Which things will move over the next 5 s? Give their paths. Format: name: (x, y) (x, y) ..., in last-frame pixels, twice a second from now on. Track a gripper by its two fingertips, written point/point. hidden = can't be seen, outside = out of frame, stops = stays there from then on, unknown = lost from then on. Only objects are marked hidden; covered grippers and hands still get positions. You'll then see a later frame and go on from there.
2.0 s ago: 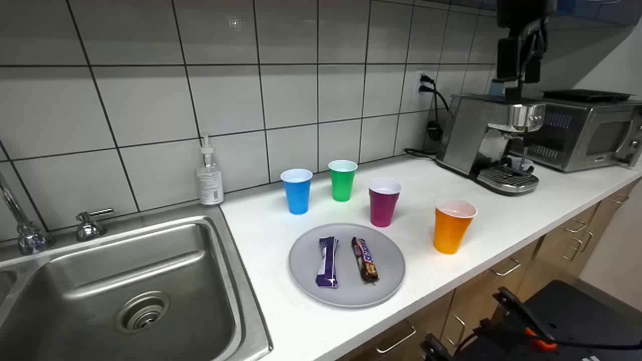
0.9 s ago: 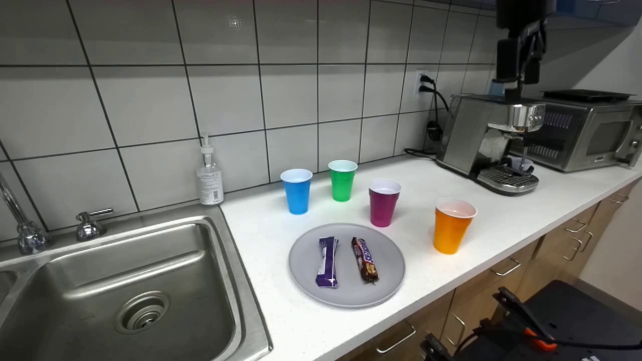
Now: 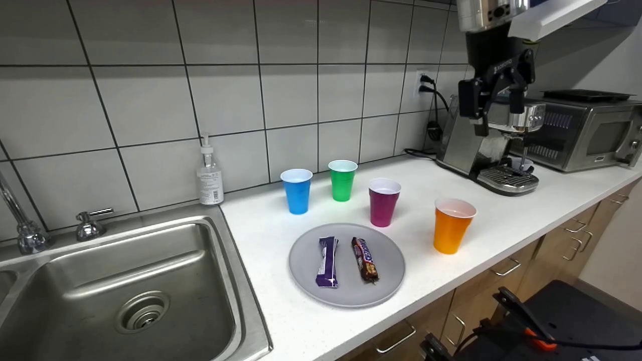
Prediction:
gripper: (514, 112)/(485, 133) (492, 130)/(459, 149) (467, 147)/(433, 165) (454, 169)/(416, 186) (448, 188)/(405, 202) (441, 201)/(398, 214) (438, 208)/(395, 221) (438, 209)/(396, 222) (430, 226)/(390, 237) (412, 239)/(374, 247) (401, 248)/(363, 256)

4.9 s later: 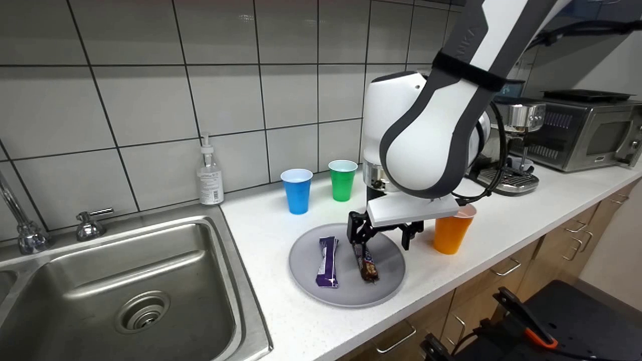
brown Snickers candy bar: (364, 260) (364, 260) (364, 260) (364, 260) (366, 260) (368, 258) (368, 257) (372, 241) (382, 215) (392, 188) (405, 172)
gripper: (402, 246)/(364, 255) (397, 250)/(360, 258) (389, 256)/(353, 264) (385, 258)/(349, 265) (379, 257)/(357, 262) (369, 258)/(362, 259) (369, 257)/(363, 258) (372, 243)/(366, 244) (381, 220)/(375, 220) (393, 189)/(387, 190) (408, 177)/(402, 177)

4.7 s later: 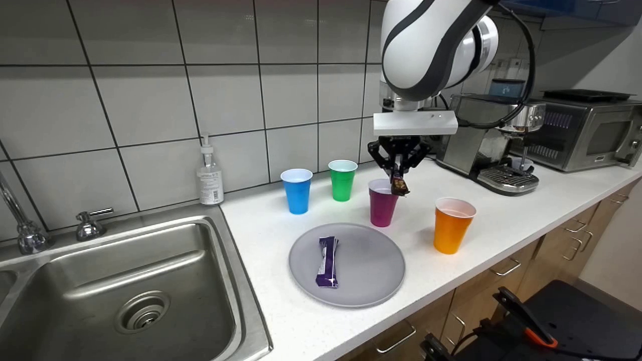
brown Snickers candy bar: (397, 175) (411, 169) (423, 167) (434, 172) (442, 179) (439, 195) (435, 204) (436, 207) stops
gripper: (399, 181)/(392, 181) (415, 173)/(409, 173) (426, 171)/(420, 171) (439, 171)/(433, 171) (446, 182)/(441, 182) (442, 200)/(437, 200) (440, 208)/(434, 207) (441, 210)/(434, 209) (446, 207)/(423, 205) (451, 190)/(419, 188) (459, 173)/(425, 174)

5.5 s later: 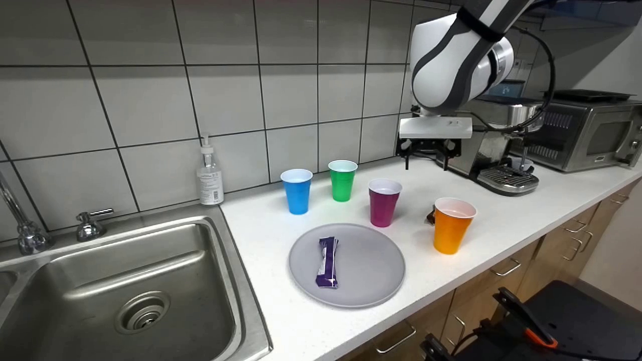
gripper: (443, 168)/(408, 168) (411, 174)/(376, 174) (393, 186)/(357, 186) (377, 207)/(341, 208) (365, 222)/(329, 224) (351, 239)/(315, 243) (342, 245)/(305, 249) (344, 250)/(308, 254) (344, 255)/(312, 259) (333, 260)/(324, 261) (331, 259)/(325, 260)

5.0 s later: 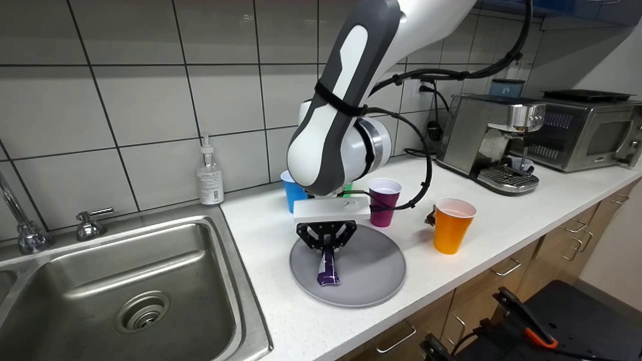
purple snack bar: (328, 260) (318, 243) (308, 226) (298, 221) (286, 227) (277, 228) (277, 231) stops
gripper: (331, 259)/(325, 260) (326, 243)/(319, 244) (314, 227)/(307, 227) (303, 224)/(297, 224) (291, 229)/(285, 228) (282, 228)/(276, 228) (287, 230)/(268, 228) (298, 227)/(265, 225) (300, 216)/(266, 214) (304, 208)/(270, 207) (305, 207)/(271, 206)

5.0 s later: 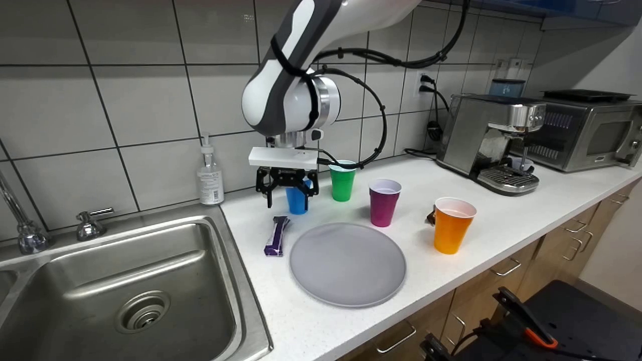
gripper: (305, 207)/(271, 206) (307, 190)/(274, 186) (317, 184)/(287, 177) (321, 187)/(295, 178) (322, 197)/(298, 186) (316, 196)/(301, 188) (309, 193)/(307, 192) (307, 191)/(306, 190) (304, 181)/(303, 181) (305, 179)/(304, 179) (309, 186)/(308, 186)

